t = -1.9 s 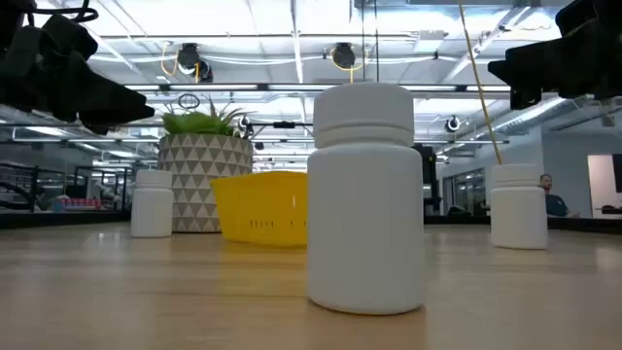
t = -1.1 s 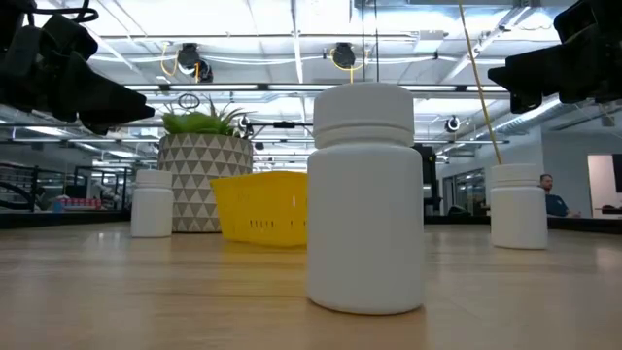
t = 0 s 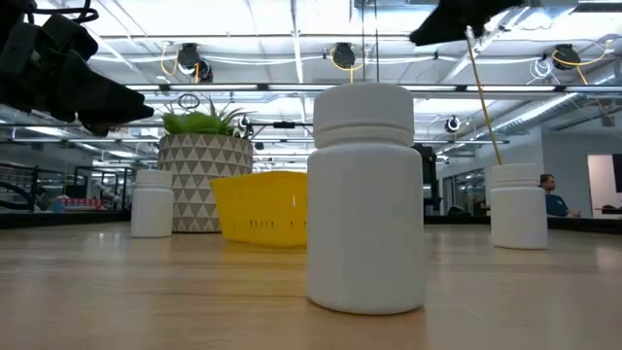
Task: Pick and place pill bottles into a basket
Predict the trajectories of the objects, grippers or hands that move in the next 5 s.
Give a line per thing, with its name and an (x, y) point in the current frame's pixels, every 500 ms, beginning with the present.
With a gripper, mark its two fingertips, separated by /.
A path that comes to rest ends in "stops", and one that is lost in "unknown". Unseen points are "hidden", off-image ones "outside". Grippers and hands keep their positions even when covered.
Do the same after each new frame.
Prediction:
robot's right gripper: (406, 39)/(411, 43) (349, 81)/(360, 83) (347, 82)/(356, 93) (347, 143)/(356, 145) (340, 165)/(350, 166) (339, 163)/(348, 166) (341, 177)/(350, 178) (339, 182)/(348, 183) (341, 183)/(351, 183) (347, 194)/(357, 194) (341, 193)/(351, 192)

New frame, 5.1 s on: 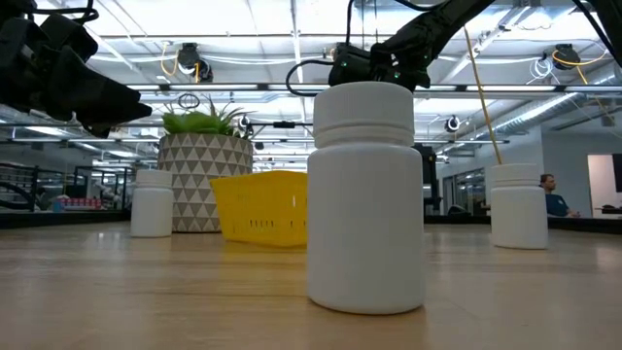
white pill bottle: hidden hidden hidden hidden (315, 96) (317, 137) (318, 177) (318, 195) (318, 199) (318, 199) hidden
robot's right gripper: (341, 193)/(351, 192) (343, 192)/(348, 192) (339, 190)/(344, 190) (322, 138)/(325, 140) (317, 76)/(318, 85) (320, 109)/(319, 117) (319, 170)/(319, 174) (313, 176)/(314, 179) (315, 178)/(316, 180) (312, 176)/(313, 178) (309, 175)/(312, 178)

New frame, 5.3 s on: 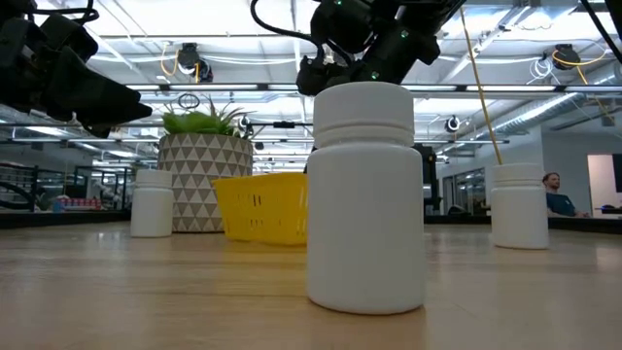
robot's left gripper: (151, 113)/(141, 100) (152, 110)/(142, 96) (145, 118)/(136, 103) (162, 117)/(154, 108) (163, 149)/(155, 143) (164, 155)/(157, 148) (160, 175)/(151, 172) (170, 175)/(161, 171) (170, 176)/(161, 171) (169, 176)/(160, 171) (168, 183)/(158, 181)
robot's right gripper: (305, 173)/(309, 175) (287, 82)/(291, 95) outside outside outside stops

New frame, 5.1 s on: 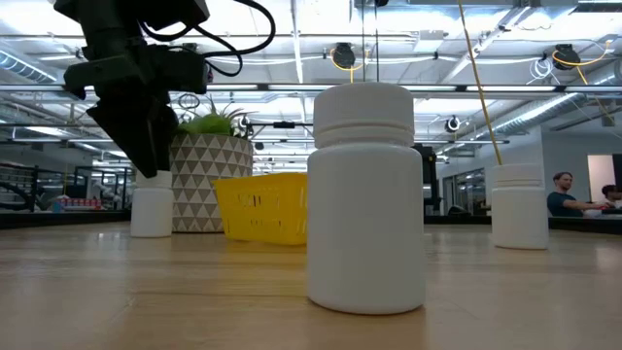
white pill bottle: (152, 203) (148, 203) (153, 203) (162, 182) (197, 158) (232, 135) (244, 148) (245, 166) (244, 189) (245, 198) (245, 200)
robot's left gripper: (168, 183)/(158, 181) (159, 186)/(150, 185) (165, 181)/(155, 181) (178, 154)/(162, 151) (214, 60)/(197, 52) (250, 85)/(240, 79) (251, 127)/(239, 122) (257, 142)/(244, 138) (254, 164)/(241, 160) (251, 171)/(238, 168) (264, 163)/(245, 154)

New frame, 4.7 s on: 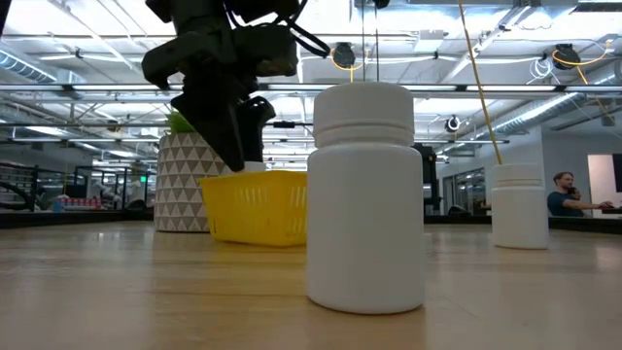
robot's left gripper: (257, 171)/(240, 166) (272, 127)/(254, 109) (232, 2)/outside (189, 57)/(176, 34) (170, 68)/(156, 47) (165, 88)/(154, 71) (165, 88)/(154, 71) (165, 92)/(155, 76) (165, 94)/(156, 78) stops
robot's right gripper: outside outside outside outside outside/(430, 4) (444, 56)/(442, 71) (484, 110)/(485, 127) (518, 135)/(518, 152) (522, 108)/(520, 134) (511, 85)/(501, 93) (513, 89)/(501, 99)

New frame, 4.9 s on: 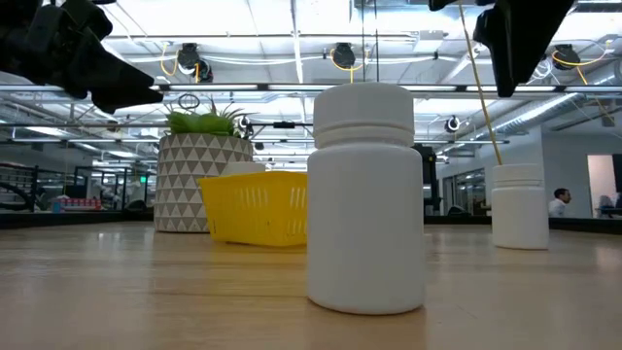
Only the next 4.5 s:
white pill bottle: (519, 207) (519, 207) (519, 207) (519, 207) (521, 207) (527, 207) (531, 207) (536, 207) (497, 192) (383, 88)
robot's right gripper: (519, 88)/(506, 98) (511, 117)/(497, 125) (517, 142)/(506, 150) (523, 154)/(511, 164) (517, 152)/(506, 163) (528, 177)/(516, 185) (522, 176)/(511, 185) (538, 201)/(526, 208) (508, 191)/(497, 199) (381, 73)/(375, 93)

